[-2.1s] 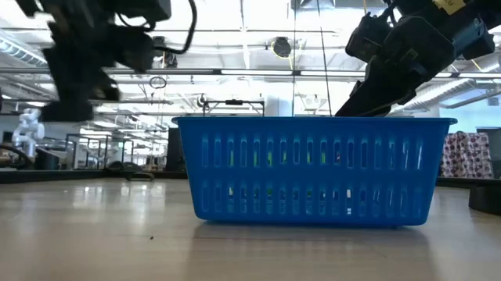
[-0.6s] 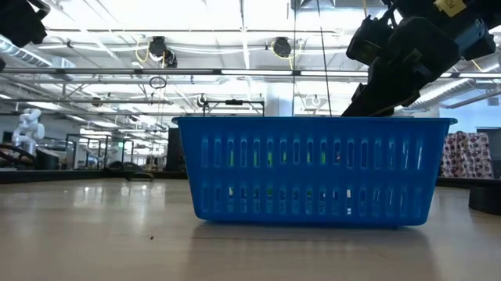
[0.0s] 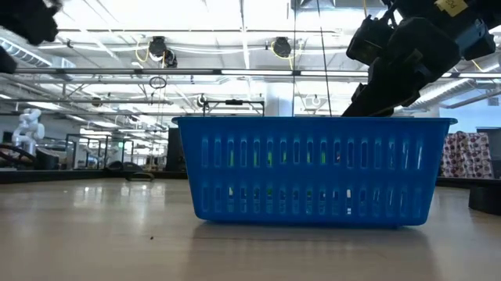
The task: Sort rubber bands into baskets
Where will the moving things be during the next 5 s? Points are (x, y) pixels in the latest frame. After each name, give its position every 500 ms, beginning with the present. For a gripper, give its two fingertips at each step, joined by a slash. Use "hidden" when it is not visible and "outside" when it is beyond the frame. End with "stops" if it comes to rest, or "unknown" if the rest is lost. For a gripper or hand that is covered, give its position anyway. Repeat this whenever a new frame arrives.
robot's left gripper: outside (221, 78)/(223, 75) (302, 133)/(308, 130) (305, 174)/(312, 174) (295, 191)/(302, 192) (307, 151)/(307, 151) (175, 112)/(175, 112) outside outside outside (79, 81)/(58, 76)
robot's right gripper: (341, 121)/(338, 127) (352, 135)/(348, 139) (375, 163)/(373, 165) (387, 164)/(383, 165) (389, 160)/(383, 162) (388, 159)/(382, 161) (382, 154)/(376, 156) (376, 148)/(370, 150) (360, 132)/(355, 137) (359, 131)/(355, 136) (360, 117)/(356, 127)

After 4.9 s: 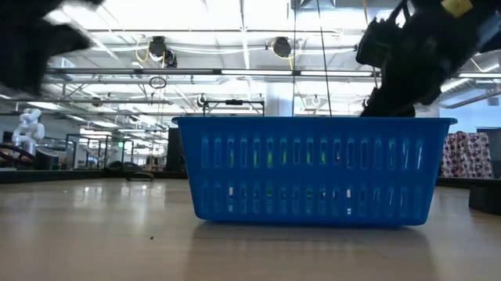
black rubber band: hidden hidden hidden hidden hidden hidden (332, 66) (320, 61) (315, 59) (313, 61) (314, 64)
robot's left gripper: (23, 104)/outside (227, 58)/(220, 54) (239, 50)/(235, 43) (240, 63)/(237, 59) (236, 62)/(233, 56) (254, 64)/(253, 58) (301, 67)/(303, 56) (307, 61)/(307, 49) (308, 53)/(306, 40) (307, 56)/(304, 43) (305, 76)/(307, 66)
robot's right gripper: (359, 127)/(355, 134) (368, 108)/(369, 113) (387, 150)/(391, 147) (389, 174)/(394, 171) (400, 176)/(400, 176) (356, 86)/(356, 86) (337, 62)/(337, 62) (326, 56)/(326, 56) (318, 64)/(318, 64) (312, 69)/(312, 69) (316, 63)/(316, 63)

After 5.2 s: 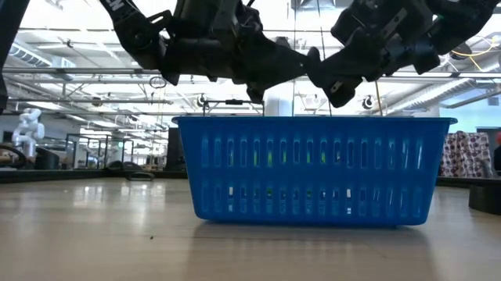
black rubber band: (314, 66) (312, 70) (311, 70) (310, 67) (271, 87) (38, 73) hidden hidden hidden hidden hidden
wide black rubber band: hidden hidden hidden hidden hidden hidden hidden hidden (133, 20) (299, 73) (292, 138)
robot's left gripper: (306, 71)/(305, 60) (306, 70)/(304, 58) (306, 75)/(306, 65) (307, 66)/(307, 65) (279, 84)/(279, 84) outside outside outside (134, 6)/(133, 5) (290, 71)/(289, 69) (283, 80)/(277, 67)
robot's right gripper: (316, 69)/(316, 69) (314, 78)/(314, 78) (314, 78)/(314, 78) (311, 71)/(311, 71) (323, 77)/(313, 90) (339, 70)/(320, 86) (350, 74)/(328, 91) stops

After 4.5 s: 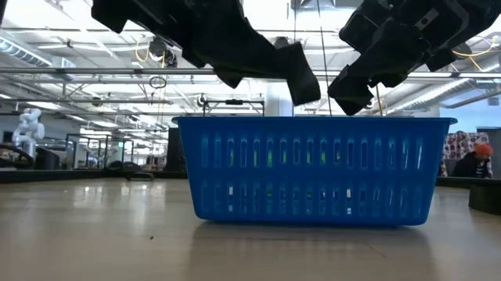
wide black rubber band: (299, 73) (292, 138) (283, 200) stops
robot's left gripper: (290, 71)/(289, 69) (283, 80)/(277, 67) (222, 75)/(205, 50) outside outside outside outside outside outside outside outside

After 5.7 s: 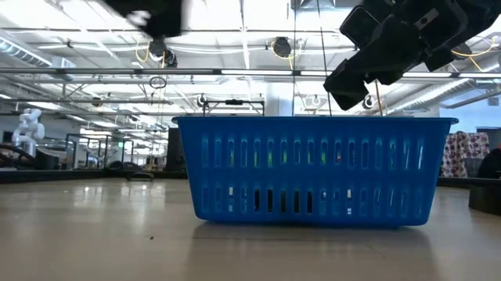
wide black rubber band: (161, 14) (269, 42) (332, 136) (363, 203) stops
robot's left gripper: (167, 3)/(167, 3) (289, 56)/(287, 50) (265, 53)/(254, 33) outside outside outside outside outside outside outside outside
robot's right gripper: (345, 67)/(325, 86) (348, 73)/(329, 93) (349, 75)/(330, 94) (349, 76)/(331, 96) (335, 72)/(320, 91) (345, 66)/(327, 87) (356, 60)/(334, 82) (356, 60)/(334, 82) (357, 61)/(333, 81) stops

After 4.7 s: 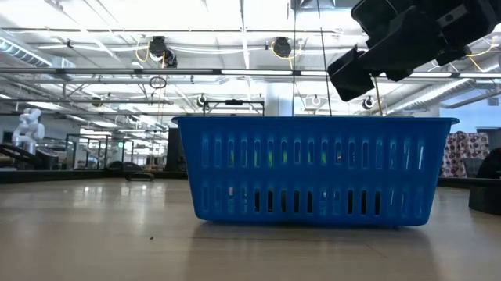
wide black rubber band: hidden hidden hidden hidden hidden hidden hidden hidden hidden (127, 43) (247, 47)
robot's left gripper: outside outside outside outside outside outside outside outside outside (59, 63)/(59, 63) (279, 43)/(279, 43)
robot's right gripper: (358, 63)/(333, 80) (359, 65)/(333, 81) (359, 65)/(333, 81) (359, 64)/(333, 81) (359, 64)/(333, 81) (358, 64)/(333, 81) (358, 64)/(333, 81) (361, 67)/(335, 84) (361, 67)/(335, 83) (360, 66)/(336, 84) (372, 84)/(350, 105)

